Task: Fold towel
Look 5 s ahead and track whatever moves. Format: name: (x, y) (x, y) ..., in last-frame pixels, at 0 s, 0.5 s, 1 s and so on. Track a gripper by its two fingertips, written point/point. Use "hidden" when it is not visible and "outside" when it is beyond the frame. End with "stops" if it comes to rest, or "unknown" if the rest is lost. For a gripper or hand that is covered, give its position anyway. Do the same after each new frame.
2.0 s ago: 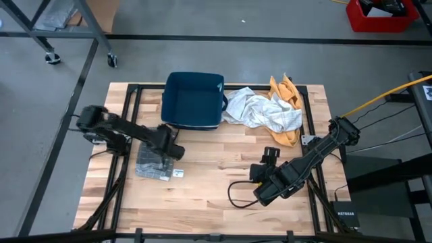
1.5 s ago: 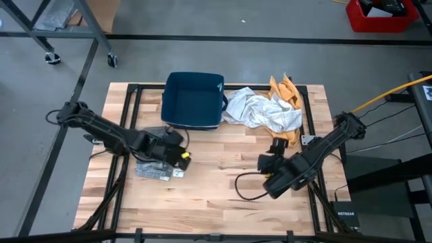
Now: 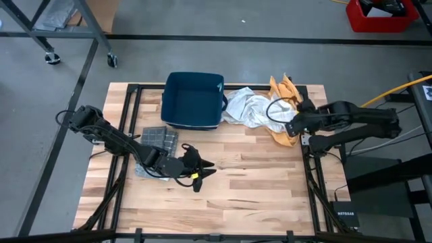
white checked towel: (261, 111) (261, 111) (261, 111) (261, 111) (261, 111) (261, 111) (261, 111) (261, 111) (261, 110) (258, 110) (253, 110)
robot's left gripper: (215, 165)/(216, 170) (214, 165)/(216, 170) (214, 164)/(216, 170) (213, 154)/(216, 159) (214, 157)/(217, 162) (216, 153)/(219, 158) stops
robot's right gripper: (291, 123)/(301, 118) (282, 127)/(292, 123) (281, 133)/(291, 128) (280, 134)/(290, 130) (279, 133)/(289, 130) (276, 133)/(286, 130) (282, 133)/(292, 130) (282, 126)/(288, 124) (285, 125)/(285, 125) (273, 117)/(273, 117) (263, 110)/(263, 110)

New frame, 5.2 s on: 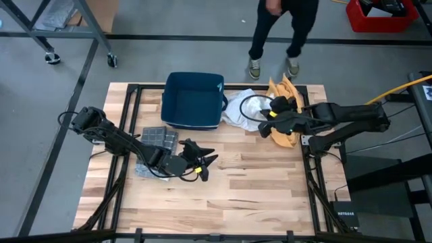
white checked towel: (250, 111) (248, 116) (247, 120) (247, 123) (247, 125) (246, 127) (245, 129) (244, 131) (243, 131) stops
robot's left gripper: (215, 150)/(218, 155) (217, 150)/(220, 154) (214, 150)/(217, 154) (214, 154)/(217, 159) (225, 162)/(227, 167) (225, 161)/(227, 167) (224, 160)/(226, 166) (225, 162)/(227, 168) (226, 167)/(226, 167) (226, 164)/(226, 164) (225, 162)/(225, 162)
robot's right gripper: (261, 112)/(261, 112) (257, 123)/(257, 123) (247, 135)/(247, 135) (239, 144)/(239, 144) (240, 157)/(240, 157) (238, 165)/(238, 165) (239, 171)/(239, 171) (232, 170)/(232, 170) (231, 168)/(231, 167) (235, 155)/(235, 155) (236, 165)/(236, 160)

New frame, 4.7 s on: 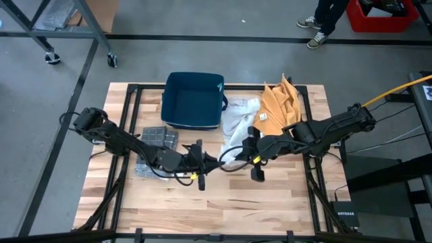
white checked towel: (240, 132) (239, 132) (238, 132) (229, 136) (220, 150) (219, 148) (219, 148) (217, 146) stops
robot's left gripper: (225, 162)/(225, 162) (224, 162)/(224, 162) (220, 156)/(220, 156) (209, 138)/(209, 138) (204, 131)/(204, 131) (204, 121)/(204, 121) (203, 120)/(203, 120) stops
robot's right gripper: (236, 159)/(236, 159) (236, 165)/(236, 157) (240, 149)/(241, 140) (245, 136)/(248, 127) (242, 156)/(243, 146) (238, 168)/(239, 159) (234, 171)/(235, 163) (231, 168)/(232, 159) (223, 166)/(225, 158) (217, 176)/(218, 167) (215, 175)/(216, 167)

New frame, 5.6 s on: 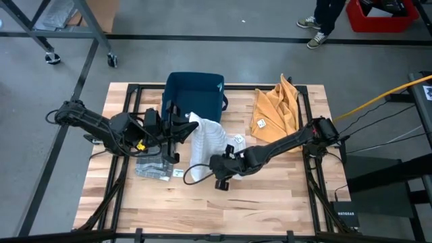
white checked towel: (214, 150) (214, 150) (217, 143) (226, 135) (239, 130) (246, 126) (252, 145) (250, 156) (246, 162) (243, 166) (239, 169)
robot's left gripper: (199, 122)/(199, 122) (200, 122)/(200, 122) (198, 109)/(198, 109) (201, 111)/(204, 117) (203, 123)/(206, 130) (202, 127)/(206, 133) (216, 135)/(219, 143) (233, 135)/(234, 143) (236, 156)/(234, 163) (240, 158)/(236, 165) (236, 173)/(231, 179)
robot's right gripper: (213, 171)/(215, 164) (215, 172)/(215, 171) (221, 166)/(221, 166) (235, 133)/(236, 132) (249, 108)/(249, 108) (272, 88)/(272, 87) (272, 144)/(272, 144) (270, 183)/(270, 183) (260, 191)/(260, 191) (260, 204)/(260, 204) (246, 211)/(246, 211)

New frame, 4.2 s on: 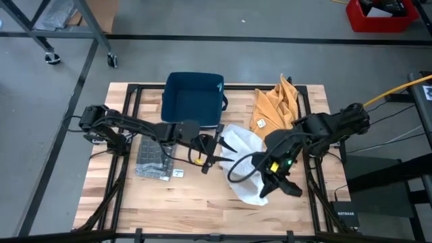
white checked towel: (245, 164) (242, 167) (238, 170) (235, 171) (235, 171) (234, 171) (235, 169) (238, 161) (235, 144) (234, 133) (233, 122)
robot's left gripper: (237, 153)/(234, 160) (240, 163)/(236, 170) (232, 181)/(226, 186) (229, 184)/(224, 189) (216, 189)/(214, 191) (204, 188)/(202, 190) (203, 182)/(203, 182) (207, 148)/(207, 148) (198, 97)/(198, 97) (181, 68)/(181, 68) (156, 33)/(156, 33)
robot's right gripper: (262, 198)/(261, 197) (253, 208)/(253, 207) (241, 211)/(241, 211) (237, 209)/(237, 209) (238, 208)/(237, 208) (238, 208)/(237, 208) (240, 206)/(240, 206) (263, 186)/(263, 185) (260, 152)/(260, 151) (265, 107)/(265, 107) (303, 49)/(303, 49)

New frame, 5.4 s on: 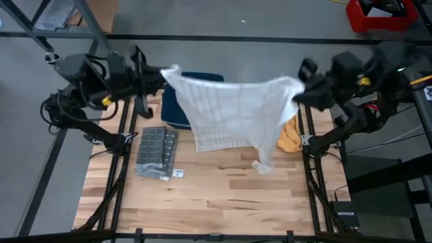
white checked towel: (233, 113) (232, 147) (227, 151) (224, 119) (223, 100) (223, 99) (226, 107) (226, 109) (225, 106) (224, 97) (224, 94)
robot's left gripper: (176, 71)/(176, 71) (175, 120)/(175, 120) (171, 104)/(171, 104) (166, 59)/(166, 59) (157, 36)/(157, 36) (158, 41)/(158, 41) (163, 56)/(163, 56) (157, 65)/(157, 65) (152, 45)/(152, 45) (139, 31)/(139, 31) (156, 54)/(156, 54)
robot's right gripper: (289, 97)/(289, 97) (280, 150)/(280, 150) (279, 150)/(279, 149) (295, 92)/(295, 92) (299, 64)/(299, 63) (301, 59)/(301, 59) (303, 70)/(303, 70) (308, 78)/(308, 77) (311, 61)/(311, 61) (316, 48)/(316, 47) (310, 59)/(310, 58)

